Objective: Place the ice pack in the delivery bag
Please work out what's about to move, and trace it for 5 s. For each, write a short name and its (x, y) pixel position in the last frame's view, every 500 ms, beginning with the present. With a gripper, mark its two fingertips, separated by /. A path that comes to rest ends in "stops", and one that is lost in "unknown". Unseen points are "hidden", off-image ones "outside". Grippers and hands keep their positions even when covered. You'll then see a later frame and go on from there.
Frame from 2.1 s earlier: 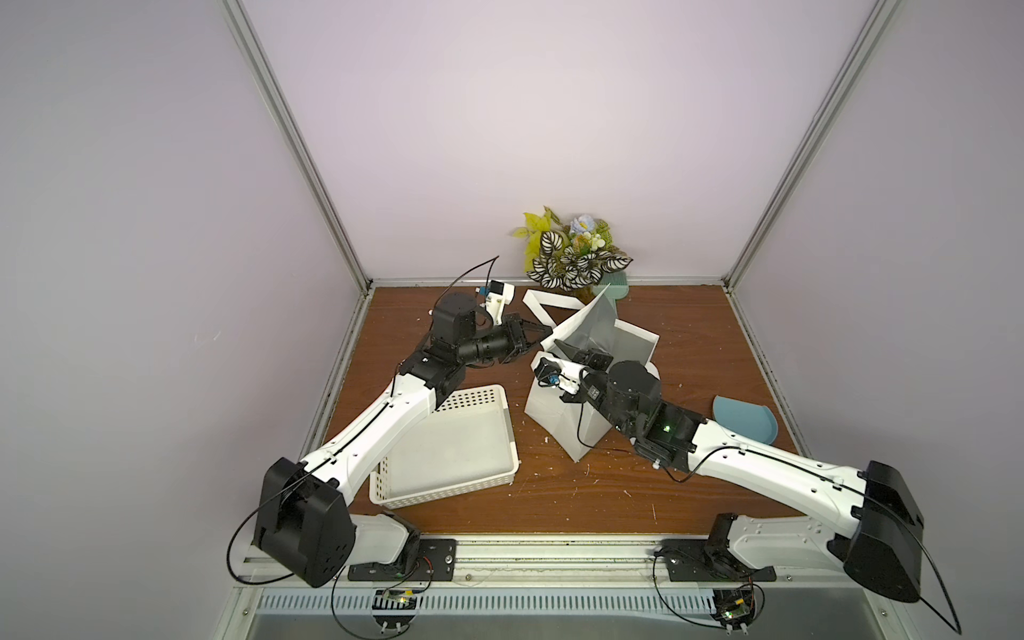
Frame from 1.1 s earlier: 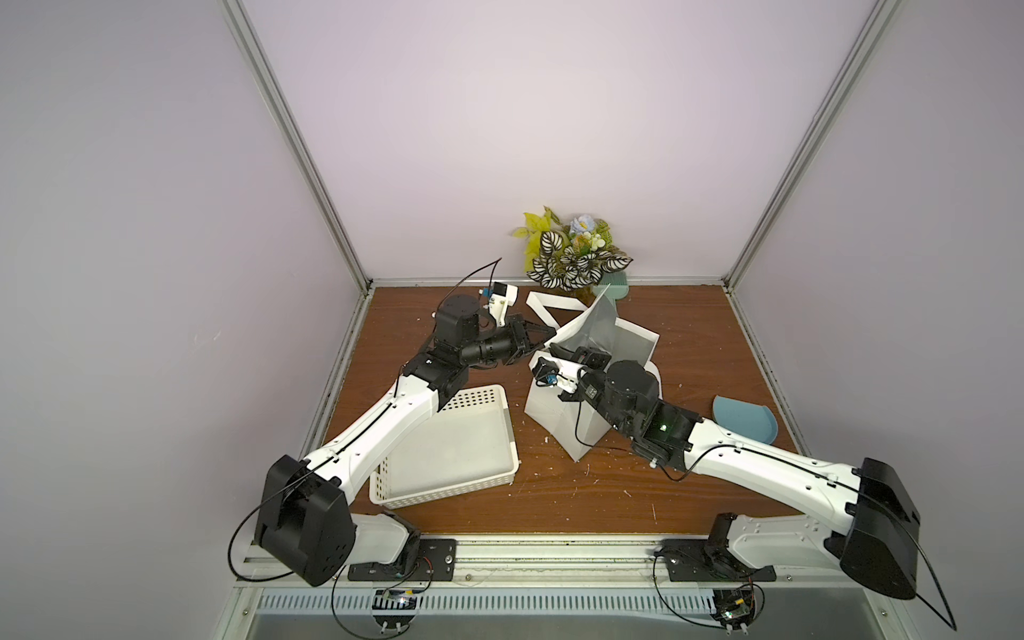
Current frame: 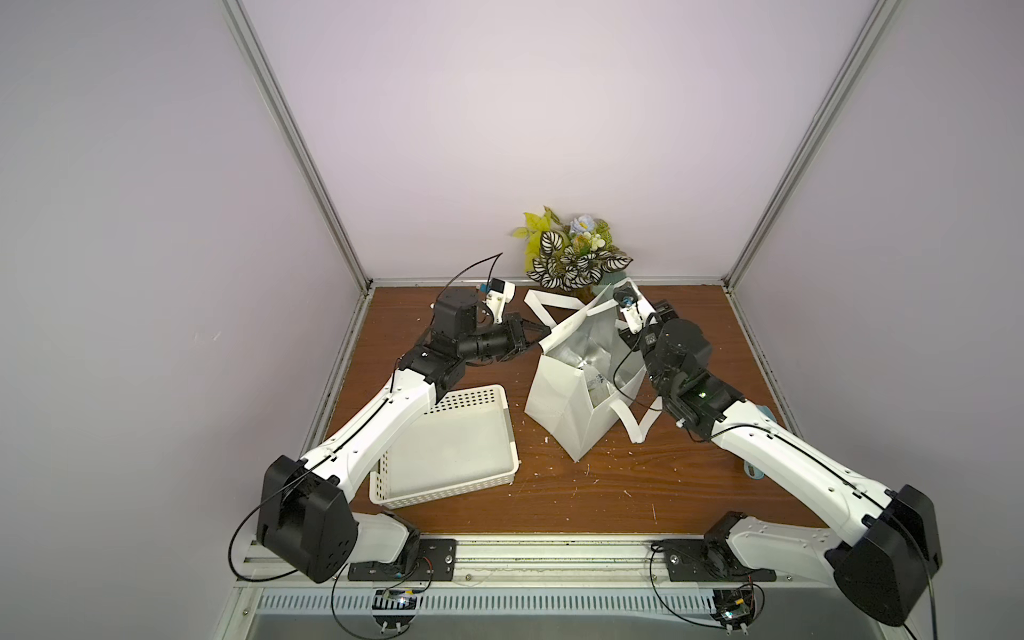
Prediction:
white adhesive backing strip: (616, 290) (676, 299) (685, 334) (685, 366) (682, 381) (682, 381) hidden (682, 381) hidden hidden hidden
robot's left gripper: (549, 331)/(549, 331) (543, 328)/(544, 328) (542, 327)/(542, 327) (536, 326)/(546, 322) (499, 341)/(517, 341) (491, 335)/(511, 335) (521, 247)/(540, 246) (563, 286)/(579, 285) (570, 299)/(585, 297) (541, 267)/(558, 266) (483, 349)/(501, 350)
robot's right gripper: (637, 292)/(638, 292) (733, 265)/(734, 265) (731, 323)/(733, 323) (705, 326)/(742, 332) (684, 319)/(703, 320) (660, 344)/(680, 345) (654, 358)/(677, 353) (635, 356)/(652, 345) (624, 346)/(637, 333) (625, 376)/(640, 362) (623, 374)/(638, 362)

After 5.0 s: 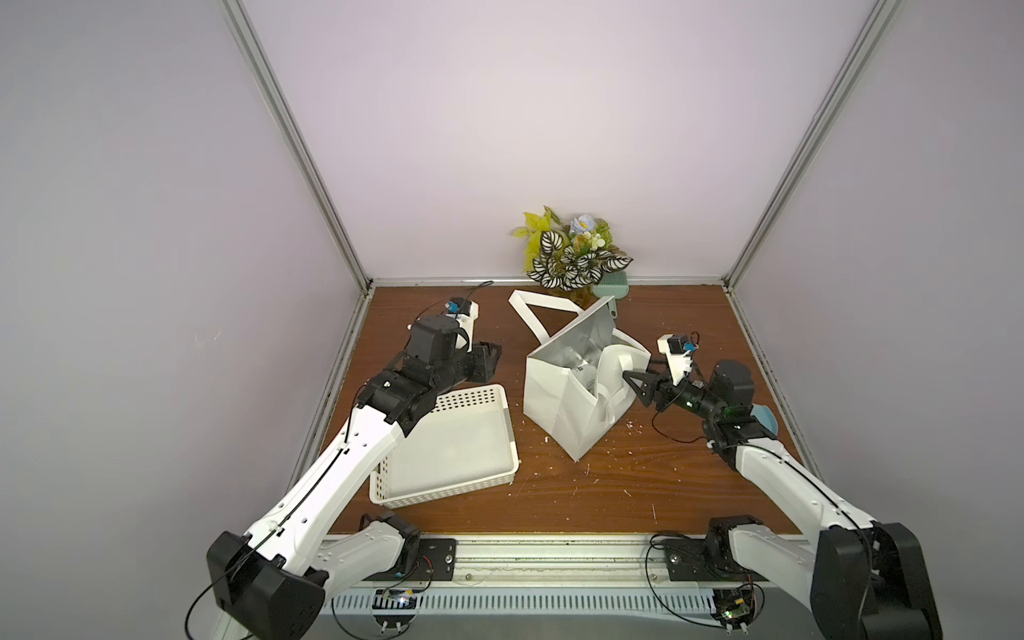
robot's left gripper: (483, 349)/(501, 350) (515, 377)/(531, 386) (530, 370)/(534, 373) (516, 359)/(516, 359) (498, 338)/(512, 349) (484, 274)/(505, 282) (559, 276)/(573, 281) (572, 294)/(584, 298) (581, 307)/(591, 310) (584, 308)/(593, 311) (588, 321)/(595, 323)
robot's right gripper: (623, 374)/(638, 362) (621, 372)/(636, 360) (621, 374)/(636, 362) (603, 386)/(616, 372) (592, 392)/(609, 374) (610, 381)/(630, 363) (608, 384)/(627, 362) (612, 390)/(632, 367) (617, 387)/(638, 359) (612, 384)/(632, 361) (608, 380)/(627, 357)

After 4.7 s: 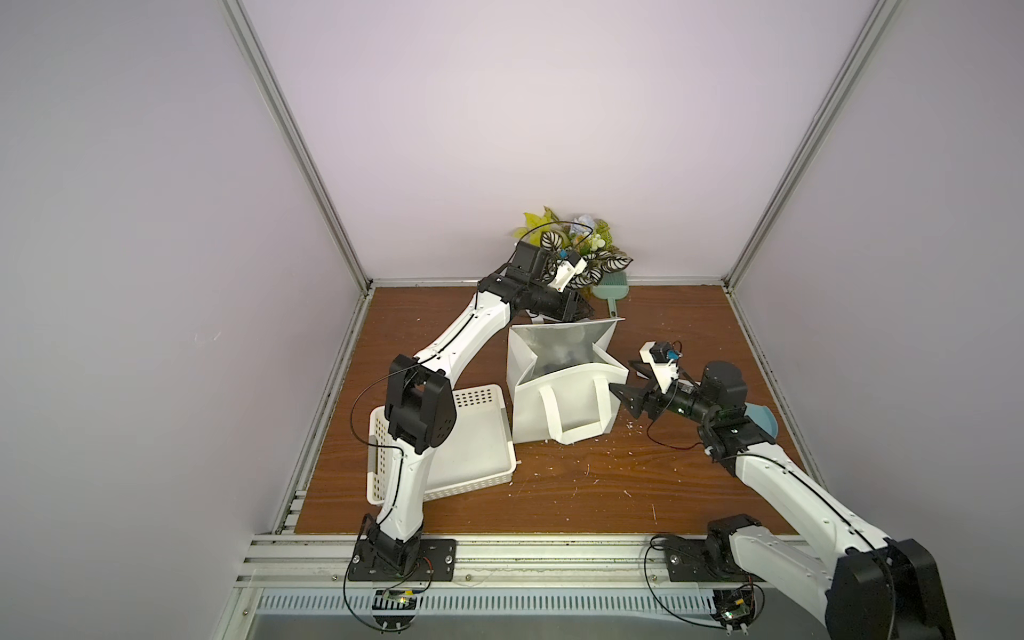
robot's left gripper: (586, 310)/(595, 313) (589, 328)/(596, 329) (590, 336)/(596, 337) (592, 338)/(596, 339) (593, 344)/(595, 344) (594, 345)/(596, 345) (593, 344)/(596, 345) (588, 347)/(590, 347) (547, 313)/(549, 314) (545, 358)/(546, 358) (539, 335)/(545, 337)
robot's right gripper: (610, 385)/(630, 361) (606, 378)/(626, 355) (603, 373)/(622, 348) (596, 371)/(612, 341) (598, 367)/(610, 336) (596, 367)/(602, 342) (595, 365)/(600, 347) (597, 358)/(597, 357) stops

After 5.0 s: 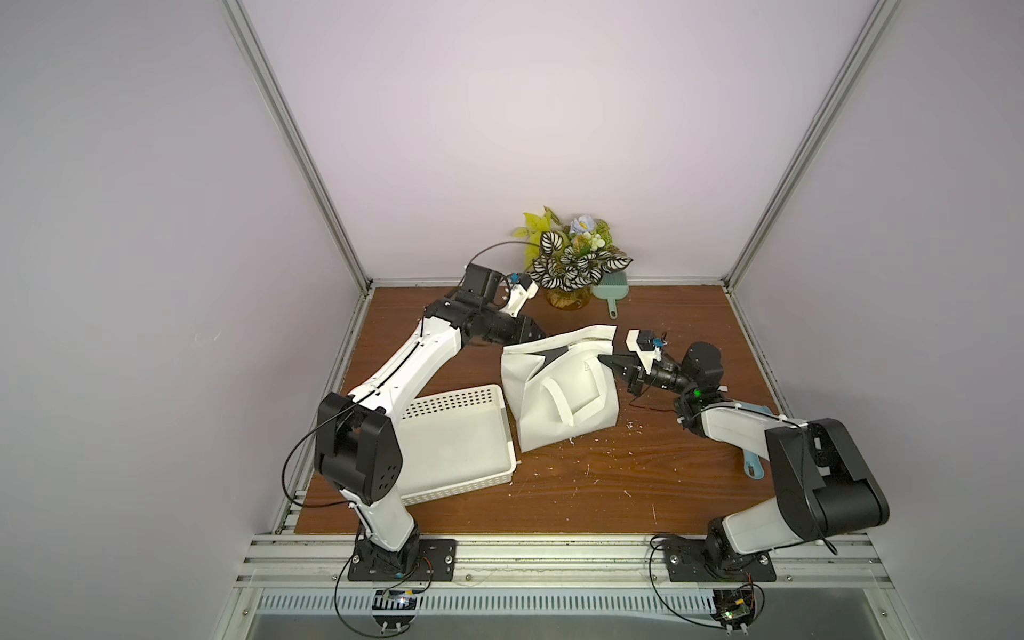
robot's left gripper: (539, 335)/(545, 337) (560, 311)/(573, 315) (584, 321)/(599, 329) (582, 333)/(597, 343) (591, 338)/(604, 351) (595, 342)/(605, 352) (596, 339)/(608, 354) (599, 339)/(610, 352) (601, 341)/(607, 350) (598, 339)/(611, 356) (593, 344)/(603, 357)

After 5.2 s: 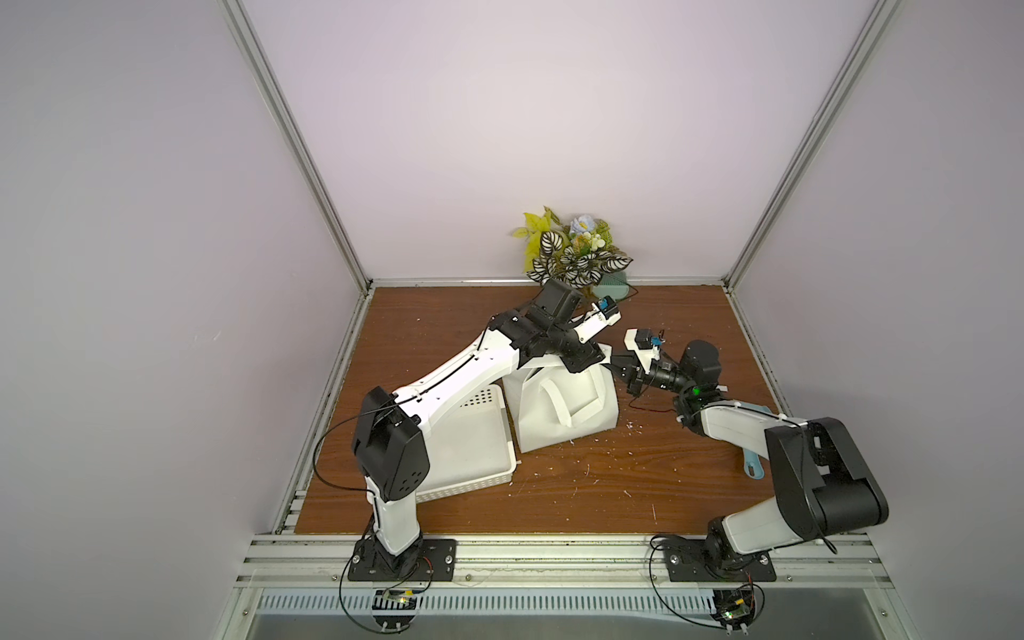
robot's left gripper: (593, 343)/(604, 358) (600, 343)/(604, 348) (601, 342)/(607, 349) (602, 341)/(607, 349) (596, 336)/(607, 350) (519, 327)/(554, 353) (499, 368)/(534, 390) (504, 358)/(538, 376) (505, 352)/(530, 366) (500, 348)/(520, 362) (498, 333)/(523, 358)

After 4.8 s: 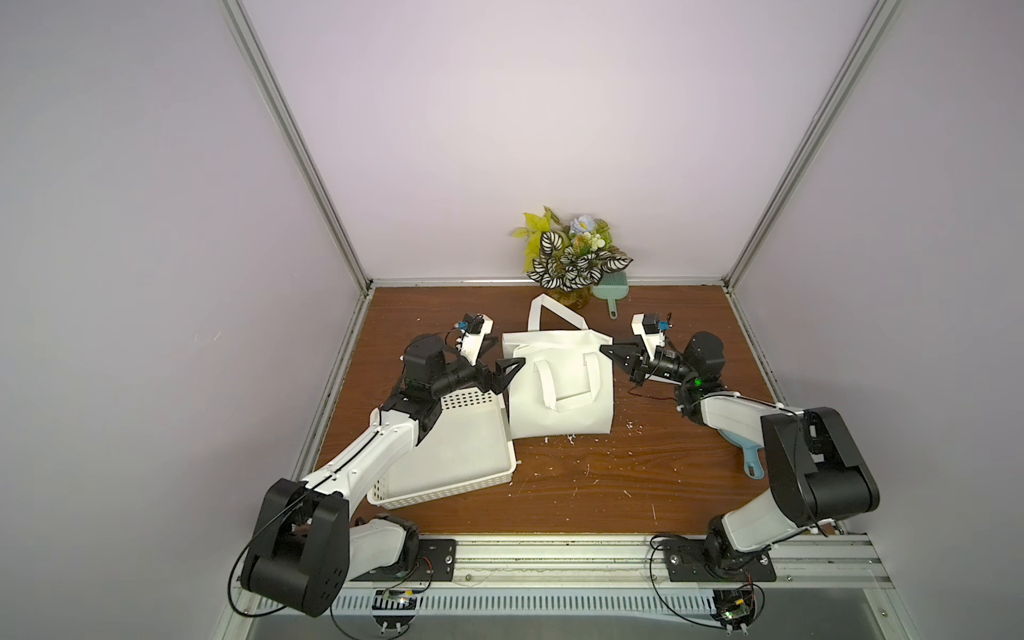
robot's left gripper: (498, 339)/(522, 360) (506, 337)/(527, 363) (515, 343)/(524, 354) (521, 348)/(522, 350) (522, 349)/(522, 350) (522, 349)/(522, 349) (524, 350)/(524, 350) (530, 351)/(530, 352) stops
robot's right gripper: (601, 347)/(602, 345) (601, 347)/(602, 345) (601, 347)/(602, 345) (600, 351)/(603, 343) (601, 349)/(604, 337) (601, 347)/(606, 327) (602, 299)/(606, 279) (550, 331)/(550, 316) (539, 345)/(537, 333) (536, 352)/(535, 339) (534, 355)/(533, 343)

